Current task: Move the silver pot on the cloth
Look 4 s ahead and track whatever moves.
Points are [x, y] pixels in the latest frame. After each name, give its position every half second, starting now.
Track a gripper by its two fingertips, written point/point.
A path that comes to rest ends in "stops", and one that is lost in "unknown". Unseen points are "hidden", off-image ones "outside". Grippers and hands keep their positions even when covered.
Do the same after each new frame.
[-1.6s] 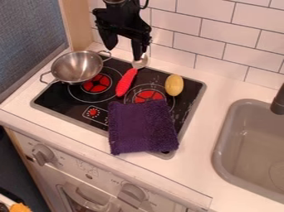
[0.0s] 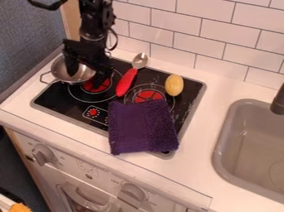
silver pot: [77, 67] [73, 67] [70, 67] [72, 67] [93, 71] [111, 92] [123, 110] [128, 116] [129, 117]
black robot gripper: [71, 75]/[97, 87] [78, 79]/[90, 88] [81, 77]/[86, 82] [84, 77]/[88, 81] [104, 82]/[109, 87] [121, 107]/[126, 112] [132, 128]/[137, 135] [132, 128]/[145, 146] [127, 123]/[149, 150]

